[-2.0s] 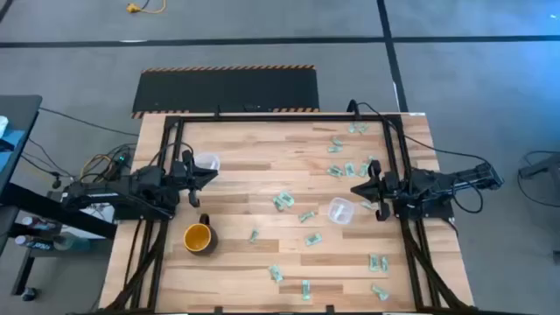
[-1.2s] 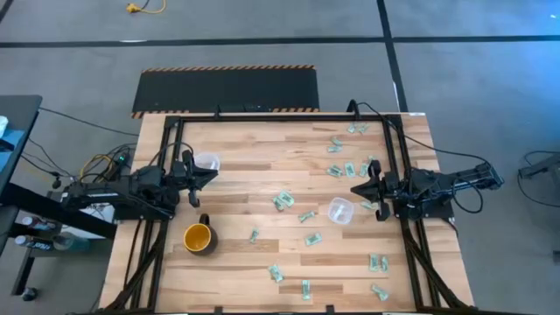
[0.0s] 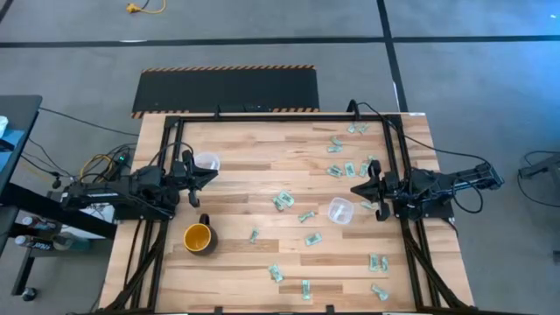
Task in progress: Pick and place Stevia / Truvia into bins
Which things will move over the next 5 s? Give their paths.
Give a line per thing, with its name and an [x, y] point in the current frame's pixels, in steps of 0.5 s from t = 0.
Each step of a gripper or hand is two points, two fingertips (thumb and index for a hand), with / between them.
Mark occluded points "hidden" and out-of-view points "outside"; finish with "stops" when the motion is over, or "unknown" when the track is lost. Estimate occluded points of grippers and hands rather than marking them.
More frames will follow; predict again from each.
robot's right gripper: [350, 190]/[350, 190] [350, 190]/[350, 190] [357, 179]/[357, 179] [373, 163]/[373, 163] [349, 183]/[349, 183] [349, 206]/[349, 206] [357, 225]/[357, 225] [371, 230]/[371, 230] [377, 253]/[377, 253] [374, 263]/[379, 261] [368, 264]/[378, 262]

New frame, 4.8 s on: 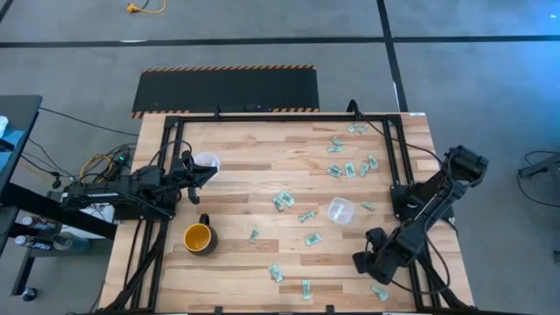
robot's right gripper: [369, 264]/[378, 262] [371, 263]/[377, 261] [370, 262]/[371, 261] [354, 230]/[355, 229] [341, 204]/[343, 202] [353, 212]/[358, 208] [381, 253]/[387, 250] [382, 268]/[388, 266] [381, 271]/[388, 269] [380, 271]/[386, 269] [381, 270]/[381, 270]

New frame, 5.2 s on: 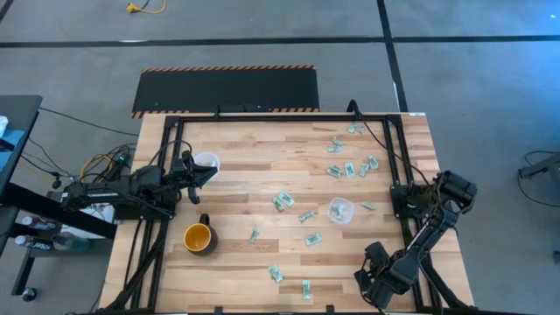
human hand: outside outside outside outside [493, 24]/[482, 30] [506, 86]/[494, 87] [510, 162]/[498, 162] [519, 220]/[506, 217] [535, 240]/[522, 235] [524, 232]/[512, 229] [522, 232]/[510, 229]
robot's right gripper: [380, 270]/[380, 270] [365, 257]/[365, 257] [351, 236]/[351, 236] [344, 218]/[344, 218] [354, 220]/[354, 220] [343, 210]/[344, 209] [357, 210]/[362, 205] [367, 214]/[373, 207] [372, 211]/[377, 206] [369, 211]/[373, 207] [372, 208]/[372, 207]

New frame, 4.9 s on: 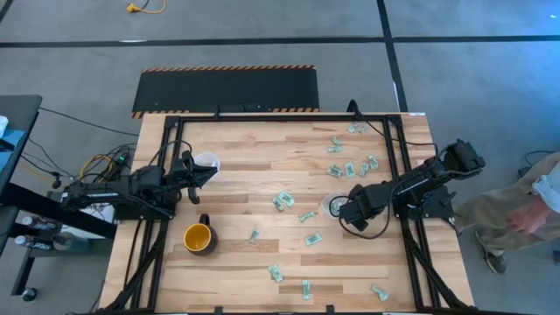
human hand: [522, 233]/[510, 229] [521, 230]/[508, 227] [522, 233]/[510, 229] [522, 232]/[510, 229] [522, 232]/[510, 228] [522, 231]/[510, 228] [522, 231]/[510, 227] [522, 231]/[510, 227] [536, 192]/[525, 187] [554, 136]/[546, 130] [551, 138]/[543, 132]
robot's right gripper: [372, 208]/[372, 208] [374, 212]/[374, 211] [357, 211]/[358, 211] [341, 205]/[342, 205] [342, 210]/[346, 206] [365, 265]/[370, 262] [370, 291]/[375, 287] [377, 293]/[383, 289] [381, 289]/[382, 288] [374, 279]/[374, 279] [352, 254]/[352, 254]

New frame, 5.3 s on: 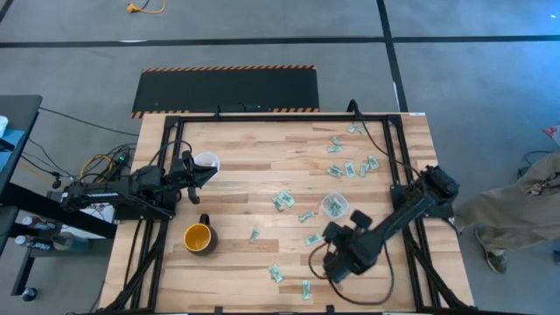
robot's right gripper: [341, 232]/[341, 232] [335, 197]/[335, 197] [332, 198]/[335, 195] [351, 182]/[356, 178] [359, 176]/[365, 175] [361, 173]/[367, 173] [357, 174]/[365, 173] [354, 171]/[364, 171] [352, 171]/[361, 171] [356, 172]/[361, 172] [357, 171]/[357, 171]

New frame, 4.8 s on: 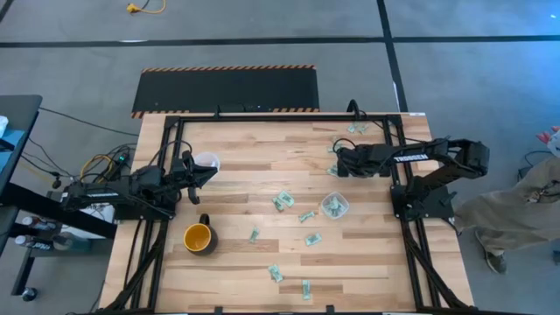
robot's right gripper: [359, 171]/[359, 171] [355, 173]/[355, 173] [342, 201]/[342, 200] [342, 207]/[344, 204] [341, 201]/[346, 197] [353, 181]/[359, 178] [361, 173]/[368, 170] [362, 176]/[371, 173] [357, 172]/[366, 171] [352, 174]/[361, 173] [351, 176]/[357, 175]

